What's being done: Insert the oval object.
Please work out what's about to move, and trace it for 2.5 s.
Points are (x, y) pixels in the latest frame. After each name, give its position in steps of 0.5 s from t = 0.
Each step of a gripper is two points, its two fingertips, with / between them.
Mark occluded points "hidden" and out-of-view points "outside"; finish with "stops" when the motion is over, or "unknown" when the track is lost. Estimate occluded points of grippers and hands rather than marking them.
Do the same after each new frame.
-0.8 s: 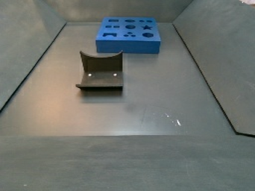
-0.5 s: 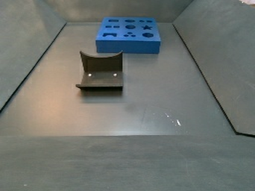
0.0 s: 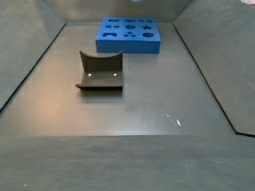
light blue oval peg: (137, 0) (135, 5) (134, 7) (133, 9) (131, 10) (130, 16)
robot gripper: outside (128, 0)/(141, 1) (127, 3)/(141, 3) (126, 5)/(140, 6) (124, 7)/(137, 8) (124, 14)/(137, 15)

